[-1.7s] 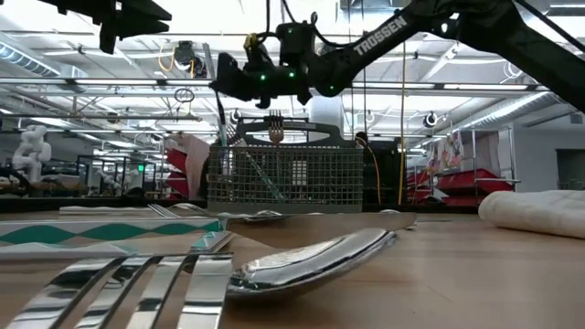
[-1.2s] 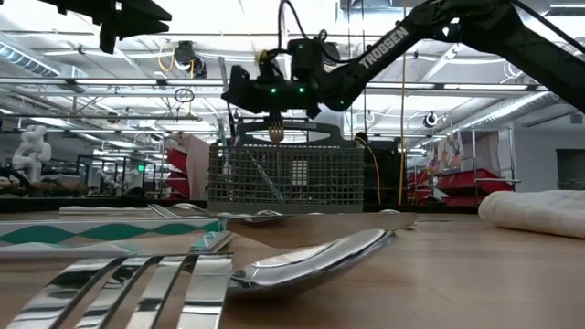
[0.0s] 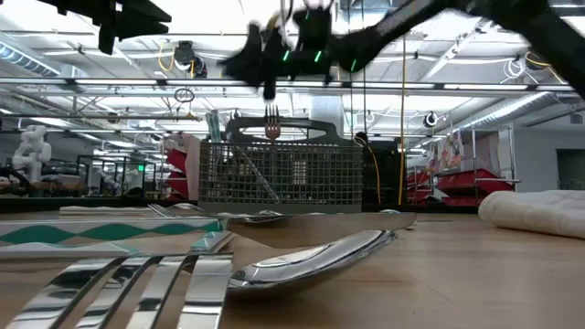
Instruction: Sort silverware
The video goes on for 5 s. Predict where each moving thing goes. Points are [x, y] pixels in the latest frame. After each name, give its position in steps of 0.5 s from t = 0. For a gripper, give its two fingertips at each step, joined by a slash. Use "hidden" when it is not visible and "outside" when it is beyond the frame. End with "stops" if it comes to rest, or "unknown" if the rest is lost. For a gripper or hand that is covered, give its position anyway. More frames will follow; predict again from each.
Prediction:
white-handled spoon: [135, 211] [135, 211] [135, 211] [135, 211] [137, 211] [142, 205] [208, 120] [273, 61] [299, 79] [302, 106] [305, 121]
robot's left gripper: [170, 31]/[173, 22] [155, 118]/[161, 115] [164, 182]/[167, 182] [165, 192]/[168, 190] [164, 209]/[166, 210] [176, 218]/[176, 218] [235, 130]/[236, 129] [274, 19]/[274, 19] [305, 59]/[305, 59] [309, 88]/[310, 88] [309, 97]/[312, 96]
robot's right gripper: [220, 57]/[224, 66] [298, 36]/[297, 45] [364, 6]/[360, 20] outside outside outside outside outside outside stops

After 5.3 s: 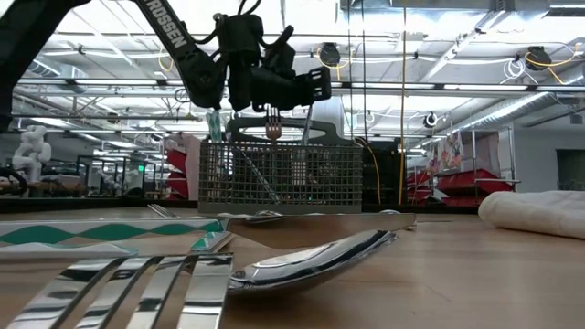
white-handled spoon: [307, 124] [329, 149] [324, 153] [323, 154] [323, 154] [323, 154] [323, 154] [322, 155] [316, 160] stops
robot's left gripper: [310, 96]/[318, 95] [313, 97]/[323, 95] [294, 27]/[304, 20] outside outside outside outside outside outside outside outside
robot's right gripper: outside outside outside/[448, 1] [380, 86]/[382, 90] [353, 115]/[357, 116] [388, 110]/[390, 111] [354, 114]/[358, 114] [374, 133]/[376, 134] [347, 118]/[351, 118] [371, 114]/[373, 115] [356, 125]/[359, 125]

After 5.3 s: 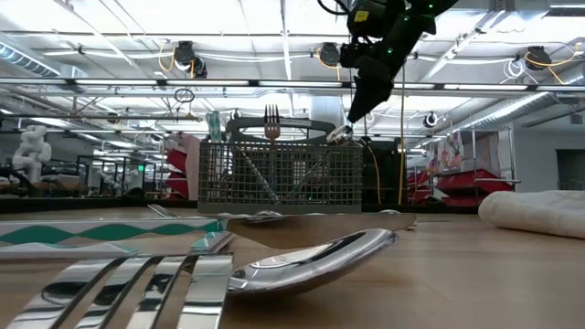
robot's right gripper: [348, 121]/[350, 123] [342, 143]/[344, 144] [343, 126]/[343, 126] [320, 107]/[321, 108] [294, 64]/[295, 66] [312, 24]/[314, 34] [412, 96]/[409, 106] [383, 180]/[395, 186] [380, 192]/[395, 197] [377, 197]/[394, 201] [379, 212]/[396, 215]

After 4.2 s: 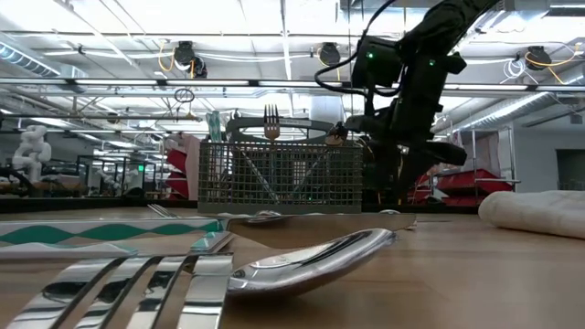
white-handled spoon: [396, 219] [398, 220] [400, 220] [395, 209] [357, 156] [319, 102] [298, 75] [303, 88] [308, 117] [309, 125] [304, 170]
robot's right gripper: [378, 193]/[394, 198] [380, 206]/[397, 209] [371, 219]/[389, 223] [381, 227]/[382, 227] [356, 183]/[356, 183] [294, 63]/[294, 63] [285, 54]/[285, 54] [298, 64]/[298, 64] [306, 99]/[306, 99] [303, 108]/[305, 109] [300, 105]/[309, 111]

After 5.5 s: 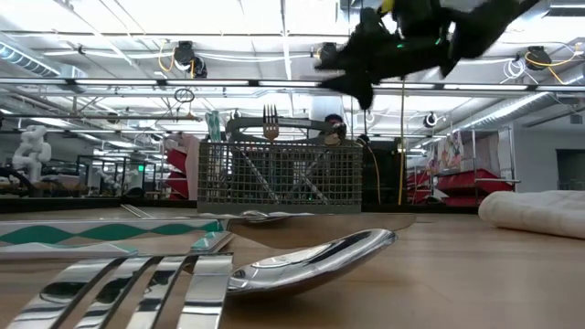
teal-patterned knife: [331, 219] [331, 219] [331, 219] [331, 219] [331, 217] [280, 121] [244, 51] [224, 86] [216, 120] [218, 154] [218, 155]
robot's right gripper: [314, 69]/[316, 84] [356, 137]/[353, 146] [339, 188]/[331, 192] [335, 225]/[330, 225] [342, 243]/[342, 243] [301, 152]/[301, 152] [248, 43]/[248, 43] [217, 65]/[217, 65] [217, 97]/[218, 97] [214, 99]/[220, 104] outside

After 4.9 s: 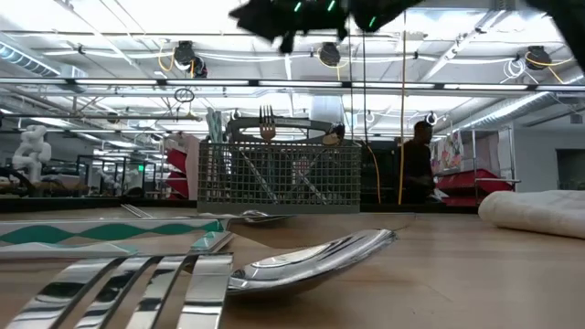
teal-patterned knife: [203, 230] [203, 230] [203, 230] [203, 230] [203, 230] [203, 230] [160, 235] [137, 212] [196, 47] hidden [268, 7]
teal-handled fork: [154, 279] [154, 279] [154, 279] [154, 279] [154, 279] [154, 279] [170, 278] [187, 264] stops
teal-patterned spoon: [206, 263] [206, 263] [206, 263] [206, 263] [206, 263] [206, 263] [172, 272] [173, 276] stops
robot's left gripper: outside [210, 60]/[204, 51] [206, 72]/[178, 59] [245, 96]/[221, 71] [218, 165]/[203, 141] [165, 203]/[142, 181] [115, 282]/[98, 278] [140, 246]/[139, 244] [268, 50]/[271, 45] outside outside
robot's right gripper: [231, 12]/[237, 21] outside outside outside outside outside outside outside outside outside outside

